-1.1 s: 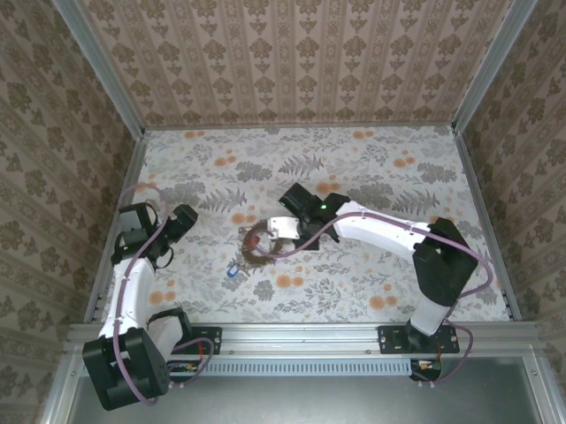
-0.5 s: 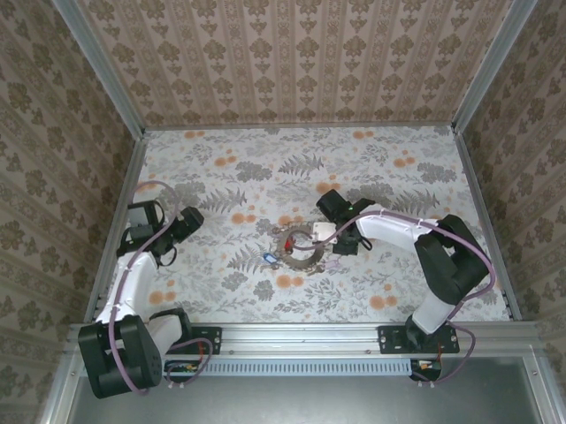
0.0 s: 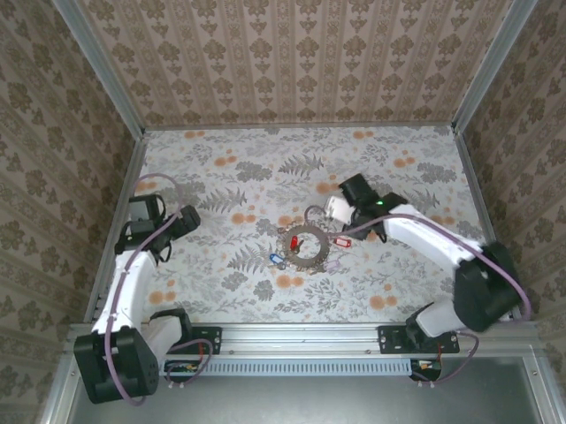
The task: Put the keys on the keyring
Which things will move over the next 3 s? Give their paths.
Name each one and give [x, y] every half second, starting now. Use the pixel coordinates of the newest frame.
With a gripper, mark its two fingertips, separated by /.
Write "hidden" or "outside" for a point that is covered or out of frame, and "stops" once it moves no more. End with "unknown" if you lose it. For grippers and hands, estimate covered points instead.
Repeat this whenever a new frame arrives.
robot's left gripper: [163, 230]/[191, 216] [152, 202]/[189, 202] [177, 215]/[209, 220] [180, 207]/[210, 211] [179, 202]/[209, 205] [173, 200]/[203, 201] [173, 200]/[203, 201]
robot's right gripper: [352, 229]/[357, 214] [367, 171]/[406, 152] [384, 205]/[420, 201] [375, 211]/[407, 208] [376, 192]/[407, 190] stops

